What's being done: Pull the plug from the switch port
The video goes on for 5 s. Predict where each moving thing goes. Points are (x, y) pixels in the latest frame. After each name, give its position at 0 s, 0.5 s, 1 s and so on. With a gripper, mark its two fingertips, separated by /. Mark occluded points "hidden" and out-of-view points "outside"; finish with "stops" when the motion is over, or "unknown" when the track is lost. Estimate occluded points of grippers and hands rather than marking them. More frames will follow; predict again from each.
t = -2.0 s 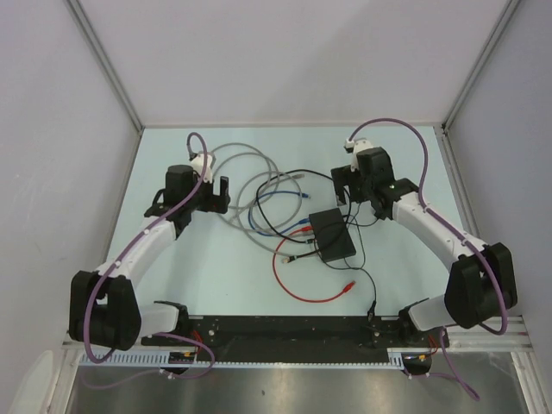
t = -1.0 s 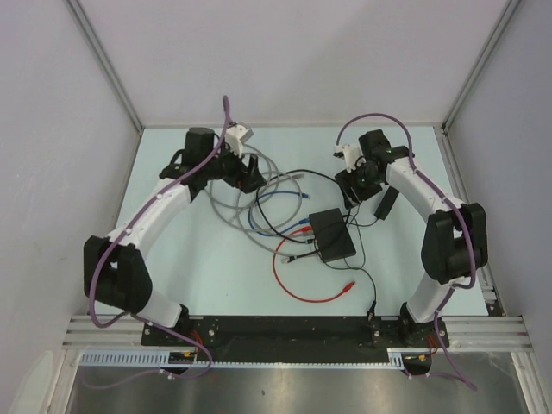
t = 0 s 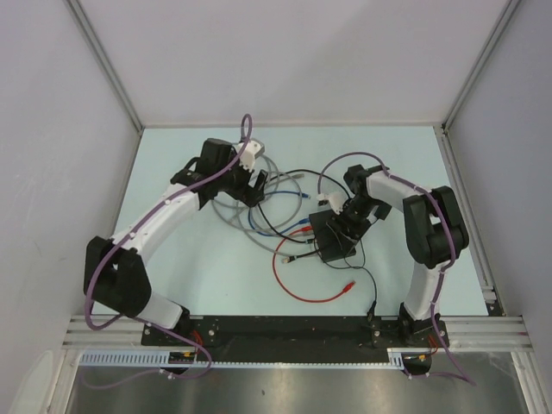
black network switch: (332, 235) (312, 241) (307, 241) stops
black power adapter with cord: (386, 204) (386, 204) (386, 204) (386, 204) (386, 204) (386, 204) (390, 204) (405, 195) stops
red ethernet cable: (306, 269) (288, 269) (282, 269) stops
blue ethernet cable: (276, 212) (264, 213) (261, 213) stops
black ethernet cable: (304, 214) (290, 217) (285, 217) (283, 217) (283, 217) (283, 217) (283, 217) (283, 217) (283, 217) (283, 217) (280, 214)
coiled grey ethernet cable: (254, 195) (247, 194) stops
robot's left gripper: (244, 183)/(264, 197) (238, 187)/(258, 202) (239, 188)/(259, 202) (245, 196)/(265, 206) (245, 194)/(265, 205) (246, 194)/(267, 205) (247, 193)/(268, 204) (252, 190)/(272, 201) (284, 206)/(295, 222) (307, 230)/(313, 245) (308, 239)/(308, 239)
robot's right gripper: (345, 253)/(352, 244) (328, 263)/(333, 252) (323, 216)/(331, 209) (321, 201)/(332, 197) (333, 221)/(339, 214) (335, 221)/(340, 215) (378, 194)/(378, 194) (389, 174)/(398, 176) (354, 166)/(370, 164) (377, 160)/(393, 164) (372, 162)/(386, 167)

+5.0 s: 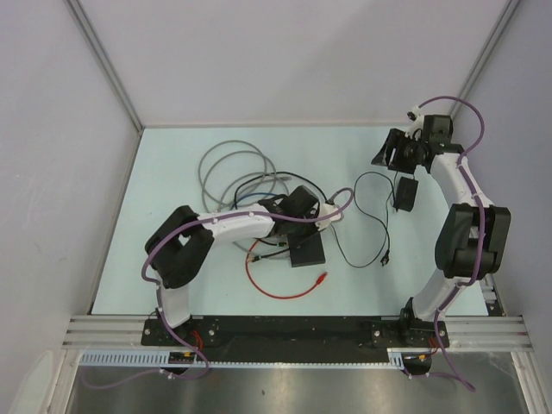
black ethernet cable: (281, 216) (264, 201) (262, 203) stops
robot's left gripper: (308, 239)/(309, 240) (277, 204)/(277, 204) (246, 197)/(247, 199) (252, 190)/(264, 204) (275, 235)/(276, 236) (282, 224)/(283, 224) (285, 214)/(286, 214) (283, 200)/(286, 202) (294, 229)/(294, 229) (299, 226)/(299, 226) (299, 226)/(299, 226)
robot's right gripper: (373, 162)/(387, 167) (360, 169)/(374, 171) (349, 176)/(363, 176) (334, 191)/(346, 186) (312, 215)/(321, 208) (308, 214)/(316, 209) (313, 210)/(320, 208) (322, 204)/(327, 197) (334, 232)/(336, 222) (323, 221)/(324, 211) (324, 233)/(324, 225)

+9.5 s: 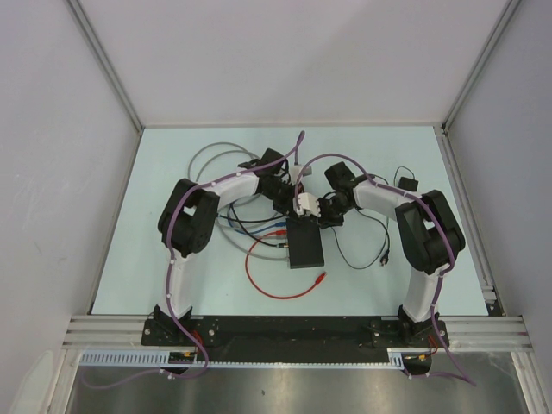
robot's left gripper: (301, 221)/(301, 221) (300, 219)/(300, 219) (300, 219)/(300, 219) (300, 214)/(300, 214) (292, 205)/(292, 205) (267, 197)/(284, 204) (260, 211)/(270, 217) (266, 223)/(273, 227) (272, 217)/(280, 220) (278, 220)/(283, 222) (280, 223)/(285, 224)
robot's right gripper: (323, 227)/(323, 227) (323, 226)/(323, 226) (342, 230)/(342, 230) (359, 220)/(359, 220) (408, 205)/(408, 205) (372, 208)/(394, 194) (318, 220)/(329, 210) (305, 227)/(310, 223) (303, 231)/(308, 227) (302, 236)/(302, 236) (301, 236)/(301, 236)

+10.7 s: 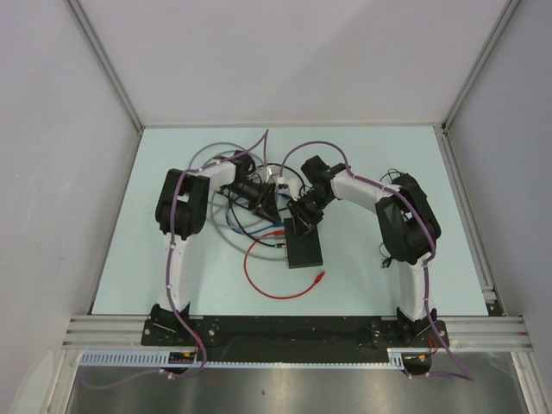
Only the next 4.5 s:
robot's left gripper: (277, 222)/(281, 221) (281, 224)/(283, 223) (281, 224)/(283, 223) (282, 224)/(282, 224) (281, 224)/(281, 224) (270, 229)/(271, 229) (268, 214)/(268, 214) (239, 203)/(240, 204) (233, 182)/(240, 186) (249, 191)/(255, 196)

